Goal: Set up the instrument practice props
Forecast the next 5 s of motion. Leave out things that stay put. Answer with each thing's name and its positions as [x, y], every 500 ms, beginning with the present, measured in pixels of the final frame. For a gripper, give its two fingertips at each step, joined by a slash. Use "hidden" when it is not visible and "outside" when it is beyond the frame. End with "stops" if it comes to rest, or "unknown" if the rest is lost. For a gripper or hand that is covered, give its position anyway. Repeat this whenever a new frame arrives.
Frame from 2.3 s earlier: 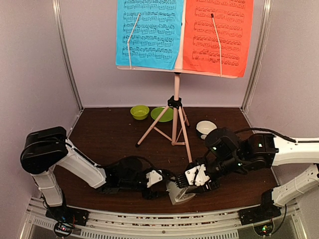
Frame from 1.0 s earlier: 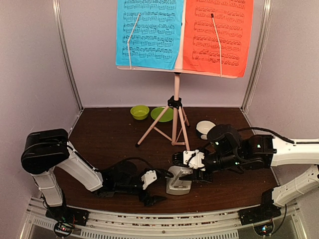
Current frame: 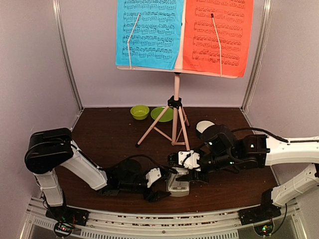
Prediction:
white metronome: [178, 180] [176, 179] [173, 179] [172, 179] [173, 179] [172, 179] [169, 181] [166, 182] [164, 182] stops
clear plastic metronome cover: [179, 179] [177, 178] [174, 176] [172, 176] [173, 176] [173, 176] [169, 178] [166, 179] [163, 180] stops
robot's left gripper: [166, 180]/[170, 194] [161, 177]/[167, 196] [152, 164]/[160, 184] [161, 149]/[169, 171] [176, 160]/[179, 177] [175, 164]/[175, 177] [172, 167]/[170, 181] [170, 167]/[169, 182] stops
robot's right gripper: [176, 180]/[176, 166] [174, 179]/[174, 165] [165, 167]/[171, 143] [190, 152]/[202, 133] [206, 163]/[216, 152] [198, 173]/[205, 169] [193, 173]/[195, 170] [181, 180]/[184, 178] [176, 182]/[178, 182] [175, 182]/[176, 182] [175, 181]/[175, 181]

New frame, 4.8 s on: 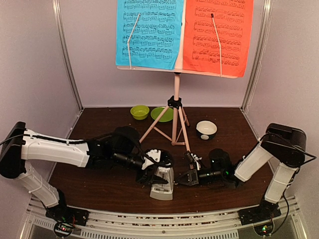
white metronome: [162, 183] [162, 183] [164, 179] [166, 171] [168, 168] [167, 166] [167, 166] [167, 166] [168, 166] stops
clear plastic metronome cover: [161, 181] [161, 182] [162, 177] [165, 169] [167, 165] [167, 163] [167, 163] [167, 163] [168, 163] stops
robot's left gripper: [168, 167]/[167, 182] [168, 171]/[164, 186] [167, 172]/[163, 189] [170, 154]/[169, 168] [174, 153]/[171, 167] [154, 127]/[163, 147] [115, 123]/[134, 125] [155, 152]/[177, 162] [152, 152]/[174, 159] [160, 148]/[182, 153] [166, 147]/[180, 153]
robot's right gripper: [175, 181]/[175, 181] [175, 182]/[176, 182] [176, 181]/[176, 181] [179, 173]/[182, 175] [185, 164]/[191, 164] [189, 148]/[198, 145] [196, 132]/[206, 127] [182, 134]/[194, 134] [184, 135]/[196, 136] [184, 136]/[197, 137] [189, 139]/[201, 139]

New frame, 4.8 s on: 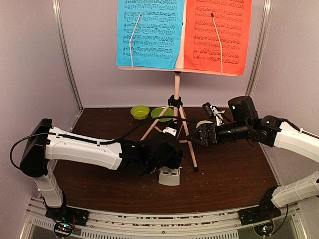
robot's left gripper: [166, 147]/[182, 153] [173, 149]/[183, 158] [173, 145]/[185, 162] [172, 147]/[187, 163] [168, 150]/[183, 166] [165, 150]/[180, 167] [166, 152]/[180, 167] [165, 153]/[176, 163] [165, 151]/[175, 161] [167, 148]/[176, 156] [166, 150]/[174, 157]
robot's right gripper: [187, 139]/[200, 138] [189, 140]/[201, 139] [188, 142]/[199, 142] [187, 147]/[198, 148] [185, 152]/[196, 153] [183, 154]/[194, 155] [180, 152]/[191, 153] [177, 147]/[187, 149] [176, 150]/[186, 152] stops

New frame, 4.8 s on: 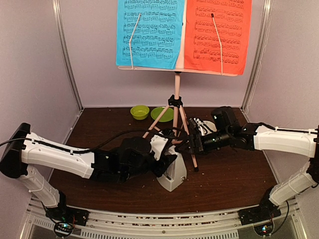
clear plastic metronome cover: [168, 167] [167, 167] [155, 164] [137, 163] [133, 167] stops
robot's left gripper: [167, 149]/[175, 156] [166, 152]/[173, 158] [157, 152]/[164, 159] [125, 146]/[133, 149] [134, 150]/[141, 151] [129, 148]/[144, 151] [156, 161]/[163, 163] [158, 169]/[165, 171] [155, 169]/[162, 171] [154, 161]/[162, 164] [153, 156]/[161, 158]
robot's right gripper: [176, 150]/[185, 151] [175, 152]/[183, 152] [176, 151]/[184, 151] [176, 149]/[187, 148] [176, 137]/[187, 138] [197, 167]/[204, 165] [193, 170]/[196, 169] [186, 172]/[189, 171] [182, 163]/[186, 162] [190, 165]/[200, 160] [187, 160]/[199, 154]

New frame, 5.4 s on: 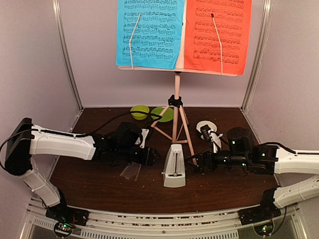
robot's left gripper: [152, 156]/[161, 158] [155, 153]/[163, 155] [157, 153]/[165, 154] [158, 152]/[166, 153] [158, 152]/[165, 153] [157, 152]/[165, 153] [154, 150]/[162, 152] [135, 144]/[143, 144] [114, 120]/[122, 119] [88, 118]/[106, 117] [78, 143]/[96, 139]
robot's right gripper: [185, 161]/[198, 154] [179, 164]/[191, 157] [176, 158]/[187, 152] [178, 156]/[185, 153] [182, 159]/[191, 155] [182, 160]/[194, 155] [201, 160]/[213, 157] [217, 143]/[234, 142] [229, 120]/[246, 120] [239, 118]/[256, 118] [240, 140]/[255, 141]

